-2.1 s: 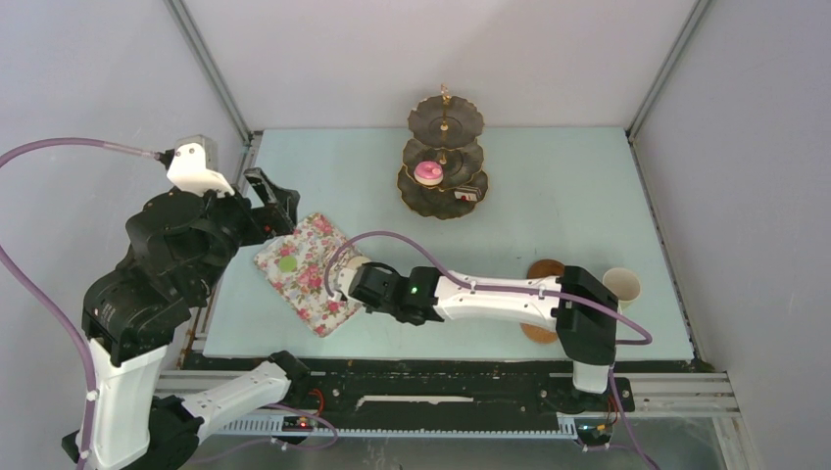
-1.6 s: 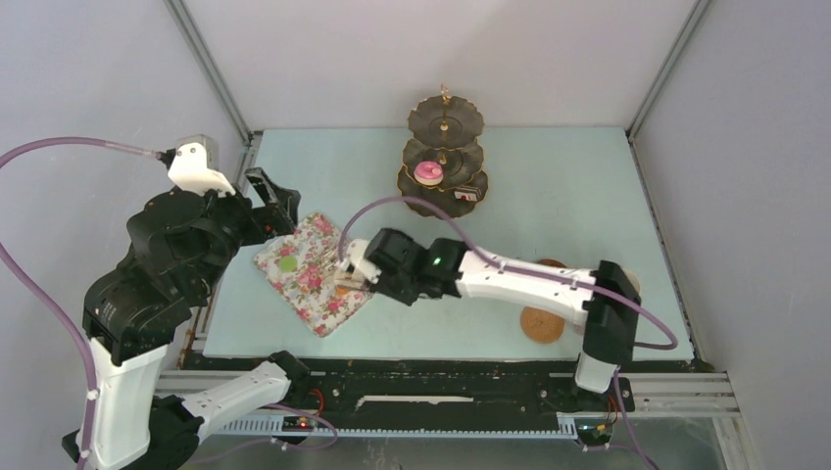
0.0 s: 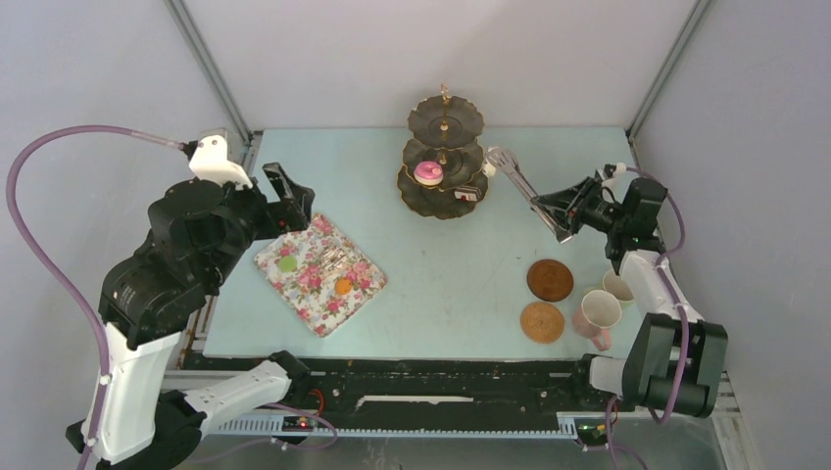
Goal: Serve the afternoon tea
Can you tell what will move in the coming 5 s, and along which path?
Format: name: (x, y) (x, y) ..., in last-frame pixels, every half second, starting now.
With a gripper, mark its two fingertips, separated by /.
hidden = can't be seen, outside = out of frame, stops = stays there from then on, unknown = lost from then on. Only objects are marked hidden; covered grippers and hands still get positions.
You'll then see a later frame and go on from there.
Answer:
metal tongs: (530, 193) (507, 184) (500, 181) (499, 183) (506, 184) (513, 186) (516, 186) (513, 183) (519, 181) (529, 196) (515, 214)
white iced donut: (492, 165) (469, 158) stops
robot's right gripper: (531, 200)/(531, 204) (509, 190)/(508, 194) (501, 185)/(501, 189) (501, 188)/(501, 195) (512, 187)/(512, 195) (519, 191)/(519, 200) (521, 192)/(523, 199) (515, 190)/(516, 196) (520, 184)/(522, 192) (531, 191)/(534, 199) (511, 224)/(515, 229)

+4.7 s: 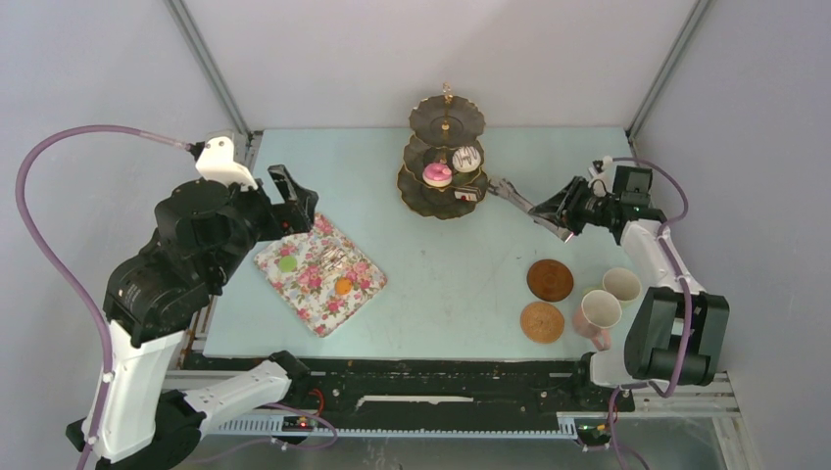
metal tongs: (530, 209) (503, 218) (517, 205) (525, 202) (490, 235) (416, 253) (370, 249) (365, 251) (367, 255) (367, 259) (369, 262)
robot's right gripper: (529, 211)/(533, 218) (505, 222)/(509, 226) (512, 209)/(516, 214) (526, 199)/(529, 204) (502, 242)/(508, 244) (419, 273)/(426, 271) (370, 254)/(380, 249) (374, 262)/(384, 253) (375, 266)/(385, 256) stops

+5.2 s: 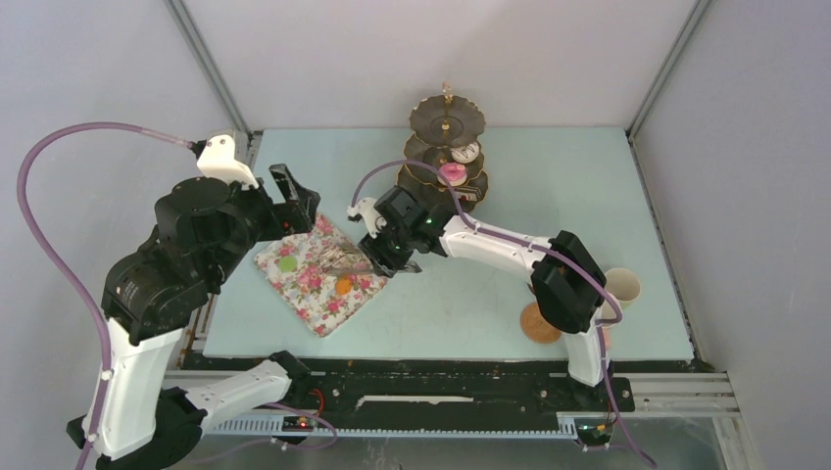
metal tongs: (369, 262) (373, 257) (402, 211) (432, 187) (439, 181) (438, 182) (436, 183) (434, 187) (439, 183) (418, 213) (381, 268)
chocolate-drizzled donut: (335, 258) (340, 252) (367, 189) (406, 160) (418, 153) stops
robot's right gripper: (377, 273)/(387, 260) (382, 267)/(390, 258) (413, 225)/(423, 219) (444, 190)/(455, 190) (443, 191)/(454, 192) (441, 188)/(455, 190) (438, 190)/(454, 191) (435, 195)/(453, 194) (440, 190)/(457, 189) (426, 215)/(442, 210) (388, 282)/(398, 269)

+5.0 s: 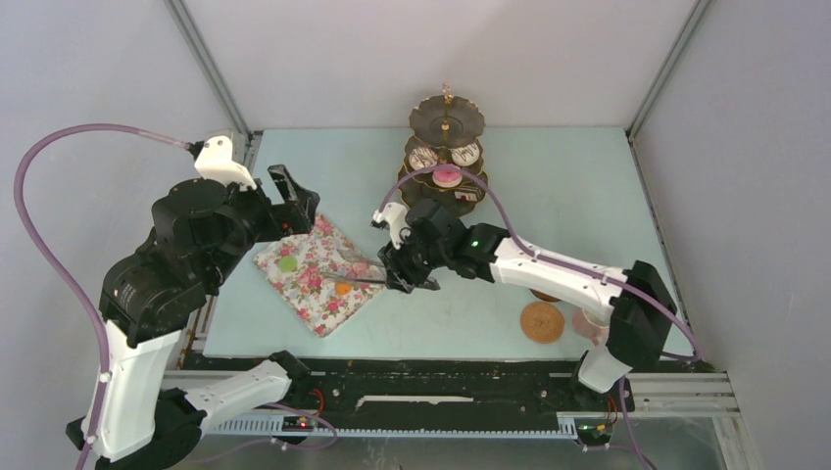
metal tongs: (378, 273) (382, 289) (383, 290) (384, 288) (387, 284) (385, 282) (384, 280) (385, 282) (386, 283) (384, 281) (378, 274)
robot's right gripper: (387, 284)/(397, 272) (386, 299)/(395, 285) (389, 299)/(398, 285) (390, 298)/(397, 288) (390, 293)/(394, 288) (389, 282)/(397, 273) (389, 286)/(399, 275) (390, 291)/(399, 280) (392, 293)/(398, 285) (389, 293)/(397, 285) (383, 281)/(393, 274)

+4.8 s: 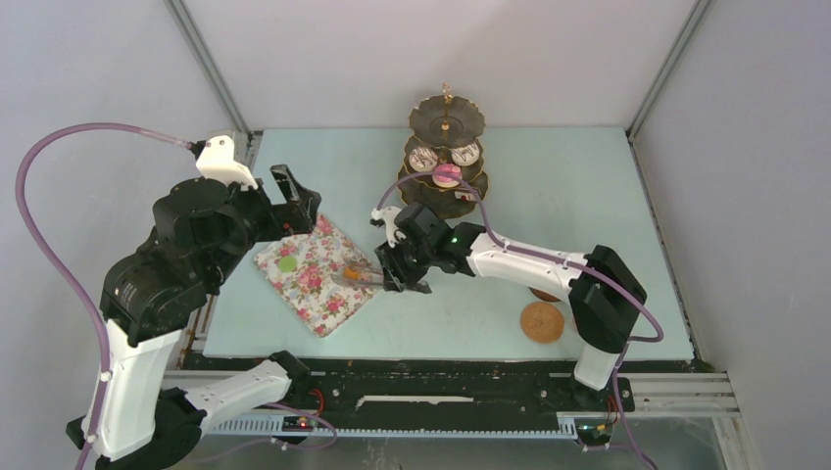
metal tongs: (380, 278) (373, 267) (375, 270) (374, 270) (374, 272) (374, 276) (374, 276) (372, 274) (372, 271) (372, 265) (370, 258)
orange macaron: (352, 274) (352, 274) (352, 272) (353, 269) (353, 270) (354, 270) (355, 268) (353, 267) (351, 264) (348, 258) (343, 249)
robot's right gripper: (385, 287)/(395, 279) (373, 267)/(384, 260) (383, 276)/(396, 272) (379, 276)/(392, 271) (375, 277)/(389, 271) (377, 279)/(390, 273) (378, 279)/(390, 273) (376, 278)/(385, 273) (380, 275)/(387, 272) (382, 274)/(389, 272) (379, 264)/(386, 263)

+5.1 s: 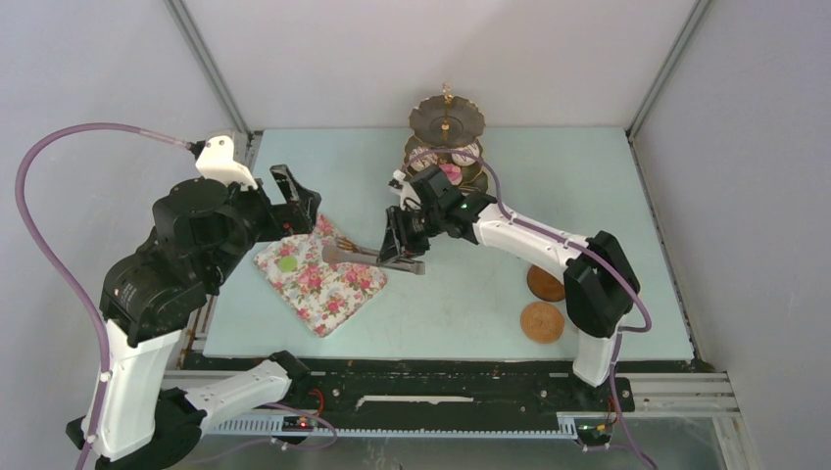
metal tongs: (370, 257) (371, 244) (397, 208) (443, 178) (483, 168) (493, 162) (492, 155) (452, 172) (395, 202) (342, 228) (316, 247)
orange macaron: (341, 248) (340, 233) (365, 190) (412, 153) (456, 140) (465, 137) (452, 141) stops
robot's left gripper: (273, 198)/(321, 193) (273, 198)/(321, 193) (273, 198)/(321, 193) (273, 198)/(321, 193) (275, 198)/(323, 193) (276, 198)/(323, 192) (276, 198)/(323, 192) (276, 198)/(323, 192) (273, 200)/(321, 195) (259, 210)/(306, 202) (254, 216)/(301, 207)
robot's right gripper: (379, 263)/(385, 263) (381, 251)/(387, 252) (403, 217)/(409, 219) (473, 169)/(478, 172) (499, 172)/(505, 175) (496, 168)/(505, 173) (493, 161)/(502, 166) (468, 171)/(478, 174) (377, 231)/(388, 228) (333, 242)/(344, 238) (319, 256)/(330, 250)

